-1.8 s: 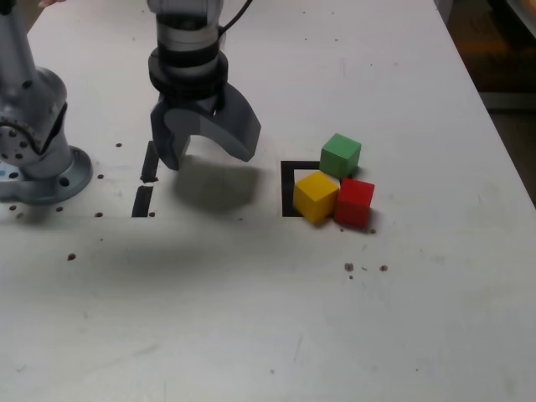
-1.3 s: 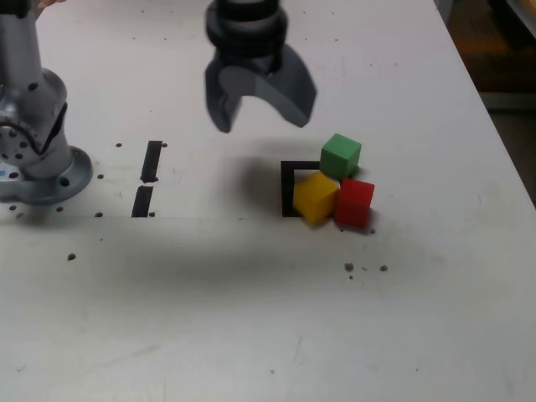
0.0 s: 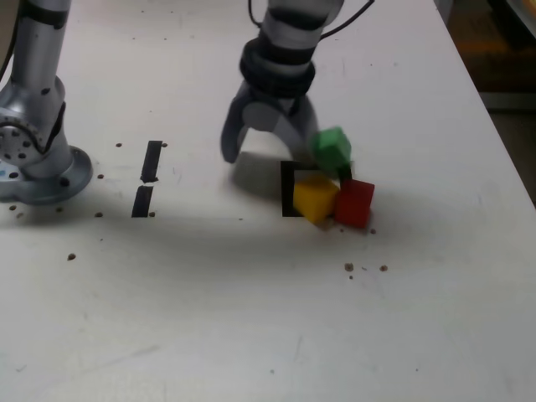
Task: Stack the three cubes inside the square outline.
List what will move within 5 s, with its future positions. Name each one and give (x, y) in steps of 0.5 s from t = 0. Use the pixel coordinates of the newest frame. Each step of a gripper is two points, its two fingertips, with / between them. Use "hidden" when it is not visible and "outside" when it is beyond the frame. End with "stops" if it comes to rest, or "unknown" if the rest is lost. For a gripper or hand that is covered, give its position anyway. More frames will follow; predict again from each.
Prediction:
green cube: (332, 150) (344, 148) (349, 147) (355, 151) (361, 154) (362, 154) (363, 154) (363, 154) hidden hidden hidden
yellow cube: (316, 198) (316, 198) (316, 198) (316, 198) (311, 200) (290, 212) (269, 224) stops
gripper: (302, 180)/(240, 155) (291, 178)/(227, 154) (307, 181)/(244, 158) (329, 172)/(266, 151) (321, 197)/(257, 172) (288, 223)/(220, 195) (282, 205)/(207, 182) (334, 148)/(260, 122) (366, 196)/(295, 163) (391, 244)/(320, 208) (390, 247)/(321, 212)

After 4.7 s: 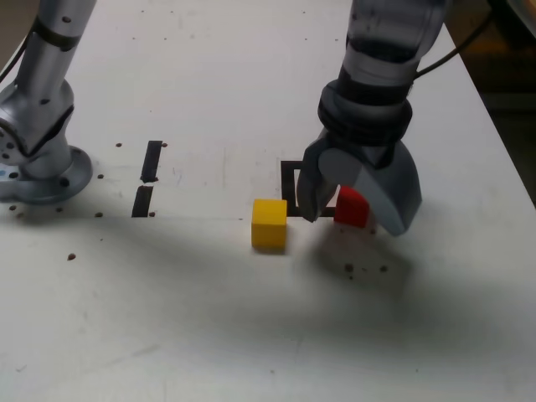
red cube: (354, 203) (354, 203) (354, 203) (351, 203) (346, 204) (330, 167) (320, 166) (318, 176) (318, 180) stops
gripper: (394, 250)/(324, 214) (386, 250)/(319, 214) (385, 249)/(324, 218) (367, 237)/(325, 216) (342, 230)/(327, 222) (326, 185)/(310, 179) (323, 191)/(307, 187) (321, 204)/(303, 200) (355, 214)/(294, 199) (359, 176)/(291, 162) (300, 156)/(230, 139)

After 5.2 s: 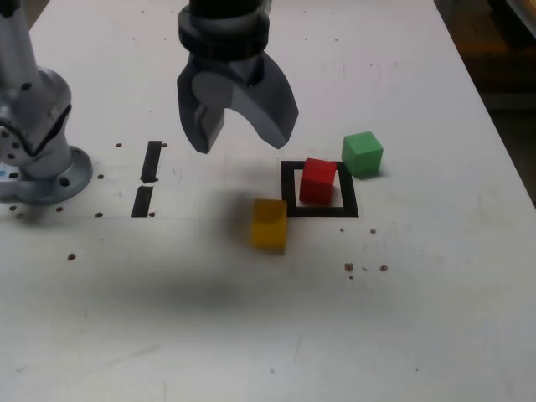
yellow cube: (269, 224) (269, 224) (269, 224) (269, 224) (265, 224) (246, 190) (265, 116) (307, 137) (314, 147) (320, 154) (324, 159)
gripper: (285, 163)/(215, 145) (294, 231)/(221, 208) (299, 266)/(229, 240) (304, 268)/(238, 243) (272, 260)/(239, 246) (244, 226)/(230, 221) (262, 144)/(247, 141) (308, 165)/(292, 162) (319, 183)/(304, 179) (337, 190)/(303, 180) (356, 195)/(304, 181)

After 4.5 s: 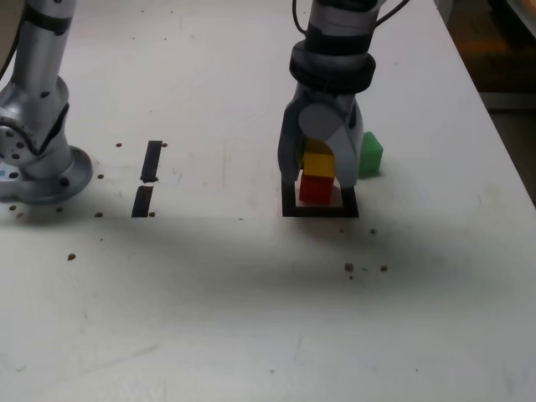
yellow cube: (320, 154) (324, 159) (324, 159) (324, 159) (324, 159) (324, 159) (324, 159) (324, 159) (324, 161) (324, 166) (315, 207)
gripper: (337, 190)/(303, 180) (356, 195)/(304, 181) (369, 177)/(300, 162) (364, 108)/(290, 96) (407, 81)/(332, 71) (414, 107)/(341, 98) (407, 133)/(336, 121) (414, 133)/(343, 122) (419, 154)/(349, 142) (417, 168)/(349, 156) (406, 179)/(341, 165)

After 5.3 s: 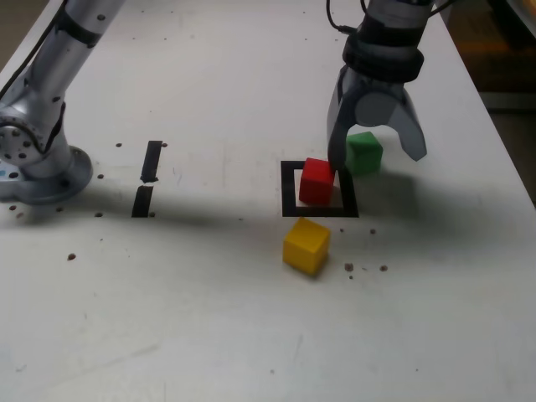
yellow cube: (307, 246) (307, 246) (307, 246) (307, 246) (307, 247) (309, 248) (310, 250) (312, 251) hidden (329, 150) (334, 150)
gripper: (408, 180)/(344, 166) (410, 154)/(340, 141) (354, 173)/(280, 150) (377, 159)/(305, 143) (330, 240)/(260, 202) (328, 301)/(263, 251) (329, 318)/(270, 270) (287, 281)/(280, 275) (279, 252)/(274, 249) (294, 181)/(288, 179) (331, 193)/(325, 192)

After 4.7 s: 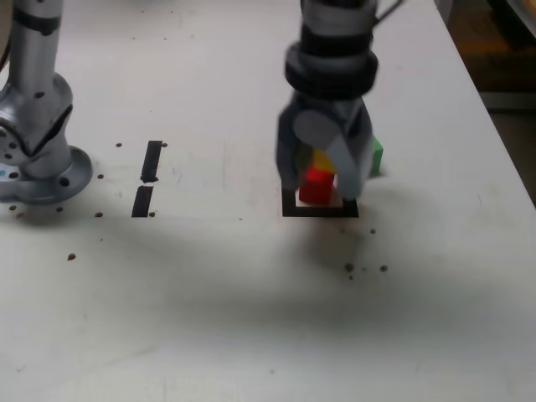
yellow cube: (329, 150) (332, 149) (321, 145) (320, 146) (319, 149) stops
gripper: (319, 188)/(314, 186) (323, 184)/(318, 183) (312, 182)/(304, 180) (311, 185)/(304, 183) (312, 188)/(304, 185) (318, 194)/(299, 189) (354, 208)/(299, 192) (356, 204)/(285, 184) (323, 115)/(247, 100) (393, 72)/(316, 63) (440, 101)/(364, 92)

